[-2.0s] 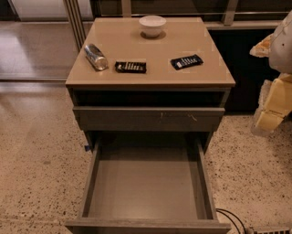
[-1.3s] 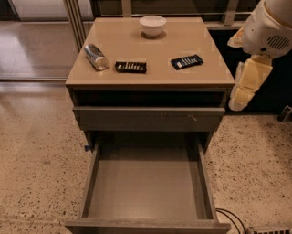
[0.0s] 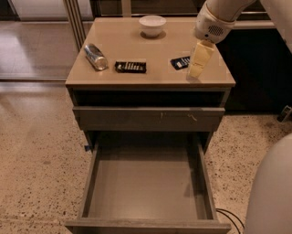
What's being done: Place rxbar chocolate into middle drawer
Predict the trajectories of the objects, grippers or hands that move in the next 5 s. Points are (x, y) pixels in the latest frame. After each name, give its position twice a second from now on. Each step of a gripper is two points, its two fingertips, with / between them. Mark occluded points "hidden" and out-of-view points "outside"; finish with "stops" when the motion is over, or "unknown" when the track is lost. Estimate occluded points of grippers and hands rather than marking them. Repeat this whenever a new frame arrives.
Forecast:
robot gripper: (191, 80)/(193, 35) (182, 74)/(185, 31) (170, 69)/(172, 29) (159, 67)/(159, 29) (149, 71)/(149, 33) (141, 74)/(141, 36) (137, 77)/(139, 39) (136, 81)/(137, 43) (131, 86)/(133, 48) (131, 86)/(132, 51) (131, 85)/(131, 55)

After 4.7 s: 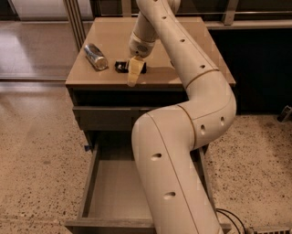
black chocolate rxbar: (130, 67) (131, 68) (131, 69) (132, 70) (132, 70) (132, 70) (132, 70) (133, 71) (131, 67) (129, 57) (128, 51)
robot gripper: (131, 85)/(132, 51) (131, 85)/(131, 56) (130, 84)/(130, 62) (130, 84)/(130, 63) (130, 86)/(130, 63) (130, 86)/(130, 63) (130, 85)/(130, 62) (127, 78)/(126, 64) (125, 74)/(124, 61) (124, 64)/(122, 51) (124, 59)/(119, 45)

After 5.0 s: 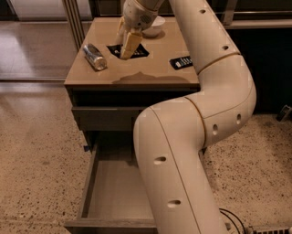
black chocolate rxbar: (128, 51) (125, 52) (123, 53) (122, 55) (123, 59) (126, 70) (133, 94) (135, 115) (135, 130) (134, 145) (134, 165)
robot gripper: (124, 59)/(119, 45) (122, 60)/(116, 45) (121, 61)/(114, 46) (121, 63)/(112, 48) (123, 69)/(111, 52) (127, 81)/(113, 63) (133, 106)/(120, 88) (133, 127)/(122, 110) (133, 141)/(122, 125) (132, 155)/(122, 140) (132, 174)/(124, 159)

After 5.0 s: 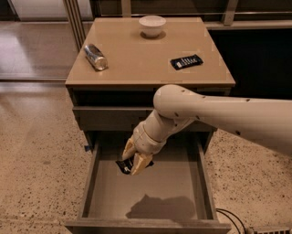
black chocolate rxbar: (134, 165) (136, 172) (137, 178) (138, 184) (140, 189) (140, 193) (142, 193) (144, 195) (144, 196) (144, 192) (144, 192)
robot gripper: (132, 174)/(124, 159) (133, 182)/(126, 167) (134, 188)/(127, 173) (134, 193)/(129, 178) (135, 198)/(130, 184) (134, 201)/(131, 187) (136, 200)/(135, 186) (138, 202)/(137, 187) (138, 202)/(138, 188) (138, 201)/(139, 181) (139, 210)/(141, 171)

